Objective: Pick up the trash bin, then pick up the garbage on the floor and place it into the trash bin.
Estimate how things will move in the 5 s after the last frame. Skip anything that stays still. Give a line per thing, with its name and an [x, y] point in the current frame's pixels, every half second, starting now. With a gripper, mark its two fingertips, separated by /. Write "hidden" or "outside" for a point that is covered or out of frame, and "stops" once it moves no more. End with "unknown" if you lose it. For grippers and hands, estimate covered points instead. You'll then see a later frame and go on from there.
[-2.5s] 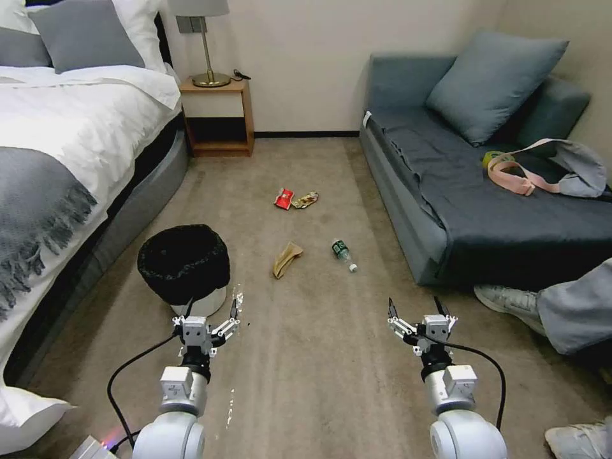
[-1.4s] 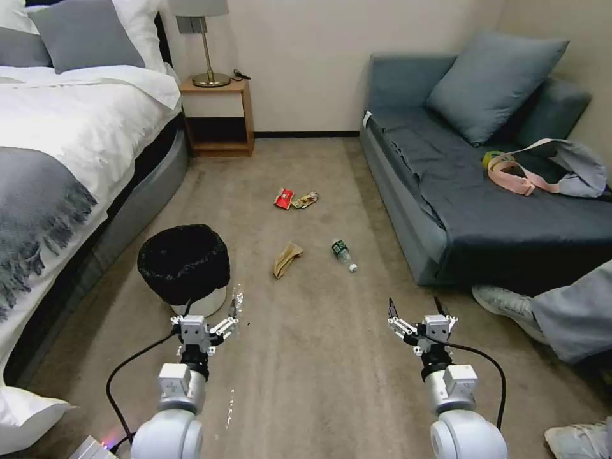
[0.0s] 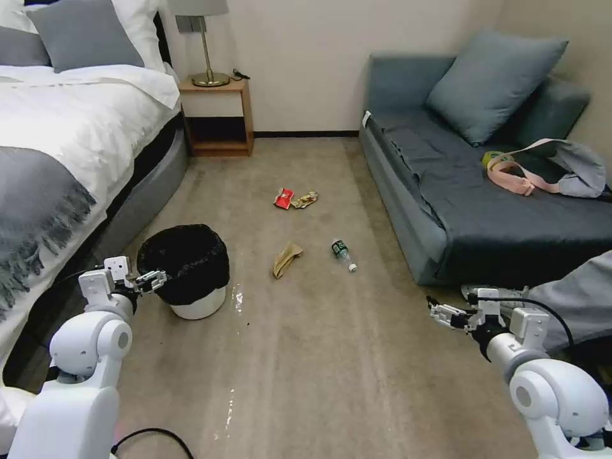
white trash bin with black liner: [185, 271] [185, 271] [185, 271] [185, 271] [185, 271] [179, 274] [173, 278] [167, 282] [160, 284] stops
robot's left gripper: [118, 277]/[162, 269] [111, 273]/[153, 265] [109, 258]/[148, 249] [119, 271]/[156, 263] [125, 276]/[160, 269] [133, 276]/[152, 273] [137, 274]/[141, 274] [124, 258]/[126, 258] [112, 261]/[114, 261] [103, 266]/[105, 266] [106, 267]/[109, 266]
robot's right gripper: [472, 302]/[430, 299] [466, 307]/[424, 304] [460, 305]/[420, 302] [460, 308]/[420, 306] [453, 311]/[414, 309] [449, 309]/[410, 307] [443, 311]/[406, 308] [433, 315]/[396, 312] [431, 314]/[394, 311] [424, 311]/[388, 308] [424, 311]/[388, 310]

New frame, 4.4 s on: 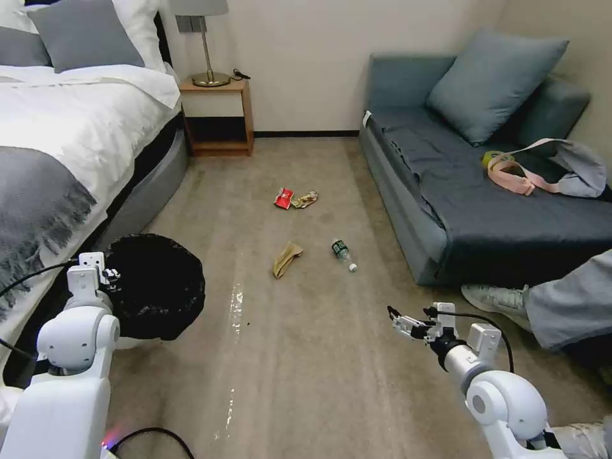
white trash bin with black liner: [152, 290] [157, 287] [159, 288] [160, 288] [162, 288] [163, 290] [163, 291] [164, 292] [178, 294] [184, 296] [189, 297]
clear plastic bottle with green label: [344, 255] [344, 255] [346, 266] [350, 293] [354, 322] [359, 355] [363, 386] [363, 386] [363, 386] [366, 386] [368, 385]
crumpled brown paper bag: [286, 259] [286, 259] [286, 272] [284, 300] [283, 330] [280, 365] [277, 400] stops
red and white wrapper: [284, 199] [284, 199] [284, 206] [282, 222] [281, 239] [279, 258] [277, 274] stops
robot's left gripper: [102, 266]/[105, 266] [106, 266]/[109, 265] [108, 266]/[111, 266] [110, 267]/[112, 266] [110, 268]/[113, 267] [111, 269]/[114, 269] [112, 271]/[115, 271] [112, 272]/[115, 272] [129, 274]/[132, 274] [139, 276]/[142, 276] [143, 277]/[145, 276]
robot's right gripper: [426, 312]/[390, 309] [425, 310]/[389, 309] [422, 314]/[387, 313] [421, 316]/[385, 315] [418, 318]/[382, 317] [416, 320]/[381, 320] [409, 323]/[375, 324] [394, 328]/[361, 333] [389, 363]/[359, 376] [384, 373]/[356, 385] [383, 375]/[357, 386]

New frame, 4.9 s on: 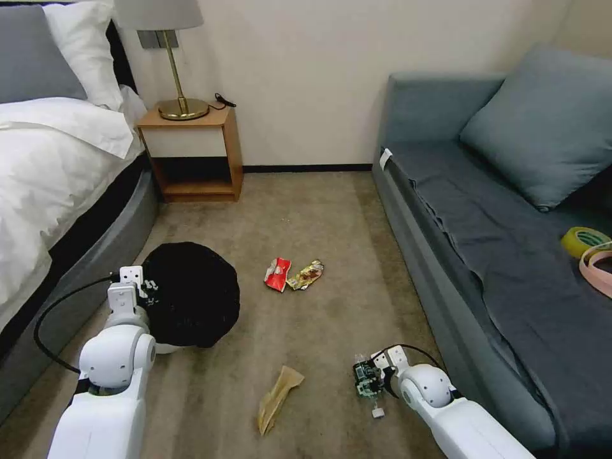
white trash bin with black liner: [188, 297] [189, 297] [190, 294] [199, 292] [209, 289] [214, 288] [205, 289] [196, 289] [187, 289] [177, 283] [185, 277]
clear plastic bottle with green label: [368, 385] [369, 382] [362, 366] [314, 328] [266, 290] [224, 262] [208, 278] [191, 293] [176, 304] [168, 297] [177, 290]
robot's left gripper: [142, 276]/[144, 276] [142, 277]/[144, 276] [143, 274]/[145, 274] [154, 270]/[156, 270] [168, 267]/[170, 266] [172, 267]/[175, 267] [173, 267]/[175, 267] [170, 270]/[172, 270] [141, 269]/[144, 268] [128, 262]/[131, 262] [138, 257]/[141, 257]
robot's right gripper: [385, 373]/[357, 386] [373, 377]/[359, 383] [363, 368]/[356, 371] [331, 273]/[325, 275] [252, 251]/[246, 254] [223, 260]/[217, 263] [228, 264]/[212, 273] [230, 259]/[201, 275] [296, 280]/[266, 289] [308, 347]/[276, 356] [307, 387]/[274, 397]

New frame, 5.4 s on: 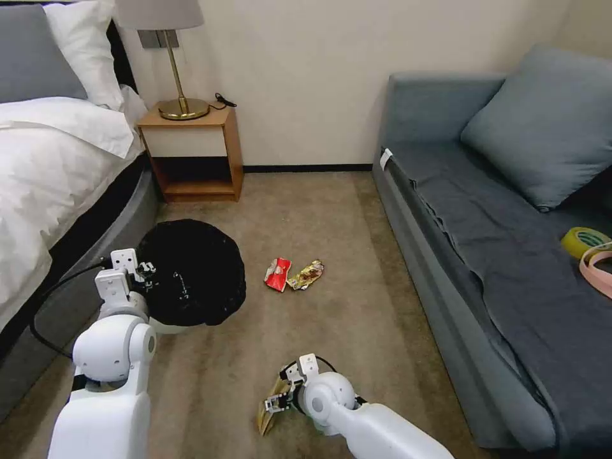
white trash bin with black liner: [190, 275] [194, 275] [196, 275] [198, 277] [198, 278] [192, 281] [196, 284] [215, 287] [224, 285] [224, 283] [208, 285]
clear plastic bottle with green label: [183, 289] [186, 288] [188, 288] [190, 289] [189, 291] [183, 293] [190, 296] [208, 300] [218, 296] [219, 295] [203, 296]
crumpled brown paper bag: [276, 399] [272, 397] [271, 396] [270, 395] [272, 390] [280, 360] [309, 297] [278, 240] [237, 253] [222, 291] [205, 302]
robot's left gripper: [140, 258]/[143, 257] [145, 256]/[147, 255] [149, 257]/[151, 257] [151, 258]/[154, 258] [152, 261]/[154, 260] [144, 262]/[147, 262] [149, 266]/[151, 266] [172, 270]/[174, 269] [181, 265]/[183, 265] [182, 265]/[184, 265] [164, 266]/[166, 266]
robot's right gripper: [300, 393]/[267, 404] [297, 391]/[264, 402] [284, 396]/[265, 403] [275, 399]/[274, 399] [277, 398]/[277, 398] [287, 365]/[287, 365] [319, 299]/[318, 299] [287, 235]/[287, 235] [240, 265]/[239, 265] [249, 272]/[238, 275] [297, 259]/[271, 262]

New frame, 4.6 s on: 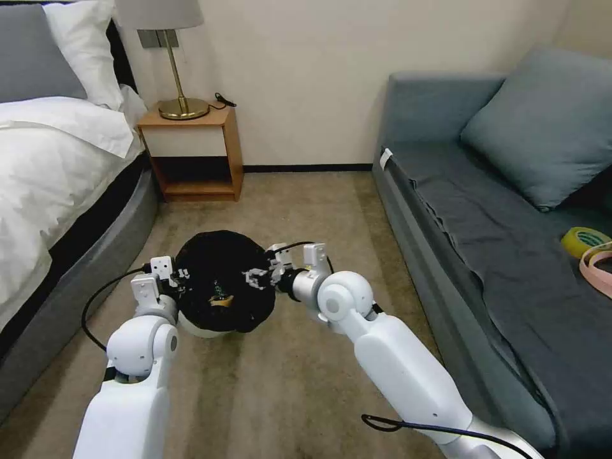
white trash bin with black liner: [224, 283] [205, 285] [185, 296] [165, 296] [168, 296] [170, 296] stops
clear plastic bottle with green label: [219, 295] [199, 296] [179, 308] [160, 307] [162, 307] [164, 308] stops
crumpled brown paper bag: [221, 299] [201, 302] [182, 313] [163, 312] [165, 311] [168, 311] [170, 311] stops
red and white wrapper: hidden [277, 274] [277, 274] [277, 274] [277, 279] [277, 283] [276, 288] [275, 301] [274, 313] [273, 326] [272, 341]
robot's left gripper: [181, 265]/[183, 265] [157, 268]/[159, 268] [141, 279]/[143, 279] [120, 279]/[123, 279] [118, 279]/[120, 278] [125, 278]/[127, 277] [125, 280]/[128, 280] stops
robot's right gripper: [254, 269]/[239, 272] [317, 266]/[287, 268] [343, 284]/[314, 285] [334, 285]/[305, 286] [335, 285]/[306, 287] [336, 288]/[308, 289] [335, 287]/[306, 289] [334, 289]/[305, 291] [333, 290]/[304, 292] [331, 294]/[303, 296] [327, 298]/[298, 302]

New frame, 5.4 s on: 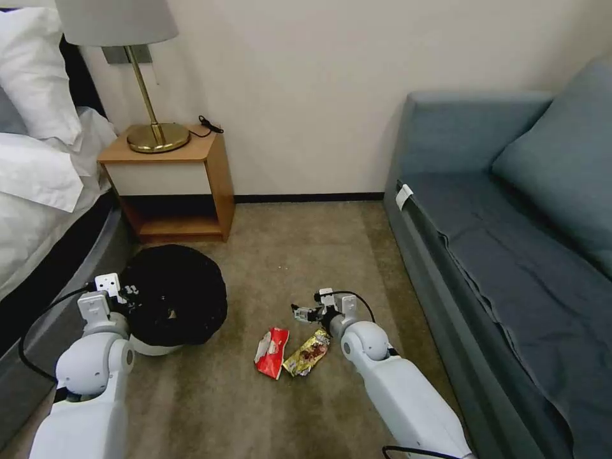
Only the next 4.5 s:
white trash bin with black liner: [173, 299] [175, 300] [181, 299] [193, 295] [197, 291] [197, 293] [197, 294] stops
clear plastic bottle with green label: [167, 311] [169, 311] [175, 311] [187, 306] [191, 304] [191, 306] [191, 308] stops
crumpled brown paper bag: [171, 315] [173, 315] [179, 315] [192, 310] [196, 309] [195, 312] [195, 314] [194, 316] stops
red and white wrapper: [272, 353] [270, 372] [269, 388] [269, 392] [269, 392] [269, 392] [267, 391] [266, 390] [265, 361] [263, 300]
robot's left gripper: [125, 282]/[128, 282] [124, 285]/[126, 285] [132, 282]/[134, 281] [147, 279]/[149, 278] [150, 275]/[152, 275] [149, 279]/[151, 278] [148, 283]/[150, 282] [149, 282]/[152, 281] [147, 284]/[150, 283] [145, 285]/[147, 285]
robot's right gripper: [321, 302]/[292, 307] [317, 314]/[288, 318] [308, 329]/[278, 336] [285, 362]/[254, 372] [278, 382]/[246, 395] [275, 385]/[245, 402] [276, 384]/[260, 394] [268, 388]/[268, 388] [268, 374]/[268, 374] [270, 297]/[270, 297]

